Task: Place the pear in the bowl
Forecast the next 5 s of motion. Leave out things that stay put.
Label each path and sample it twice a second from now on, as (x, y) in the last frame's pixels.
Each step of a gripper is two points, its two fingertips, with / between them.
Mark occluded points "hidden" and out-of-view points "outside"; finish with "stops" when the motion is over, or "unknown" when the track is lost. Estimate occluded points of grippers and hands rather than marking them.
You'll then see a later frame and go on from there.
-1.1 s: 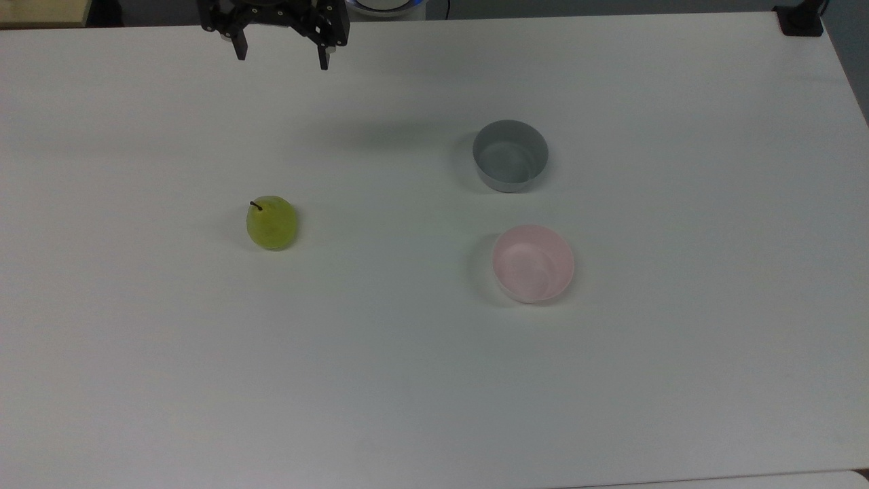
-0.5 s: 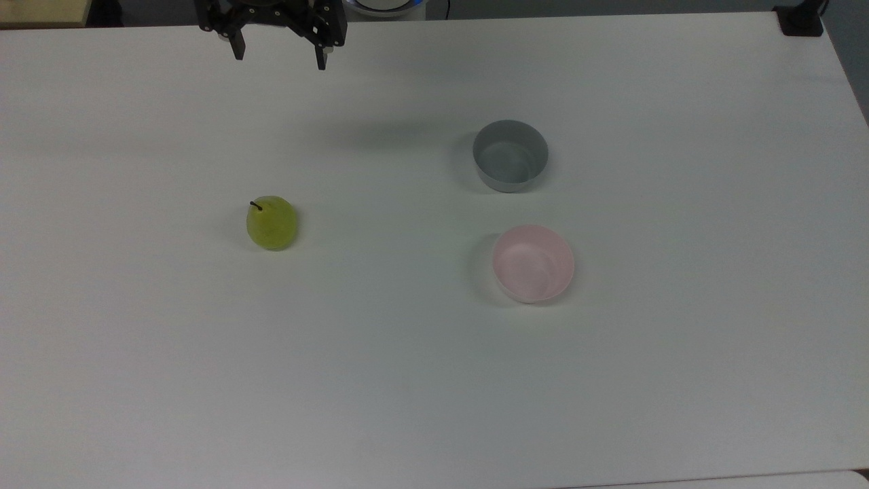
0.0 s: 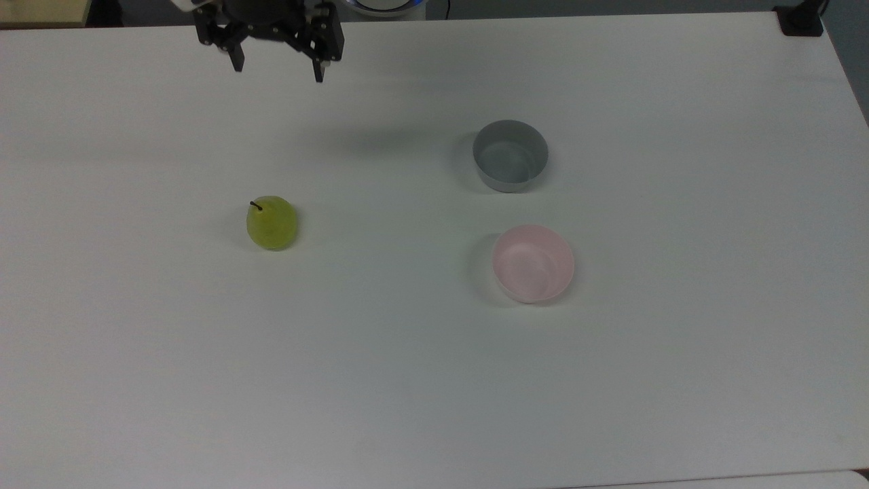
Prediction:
green pear: (273, 223) (273, 223) (273, 223) (273, 223) (270, 223) (268, 223) (250, 206) (329, 215) (453, 213) (512, 230) (530, 258)
gripper: (244, 68)/(317, 78) (233, 156)/(301, 167) (251, 207)/(313, 214) (242, 214)/(303, 217) (240, 215)/(293, 217) (248, 216)/(286, 218) (226, 200)/(269, 203) (304, 209)/(348, 210) (434, 210)/(477, 209) (504, 232)/(545, 231) (513, 253)/(554, 253)

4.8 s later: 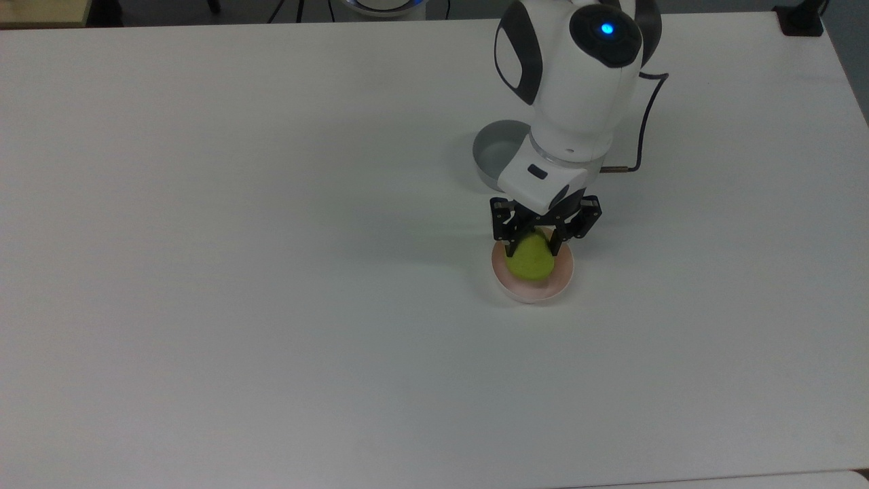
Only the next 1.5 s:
gripper: (514, 251)/(553, 250) (505, 251)/(566, 250) (486, 219)/(554, 220) (385, 123)/(458, 121)

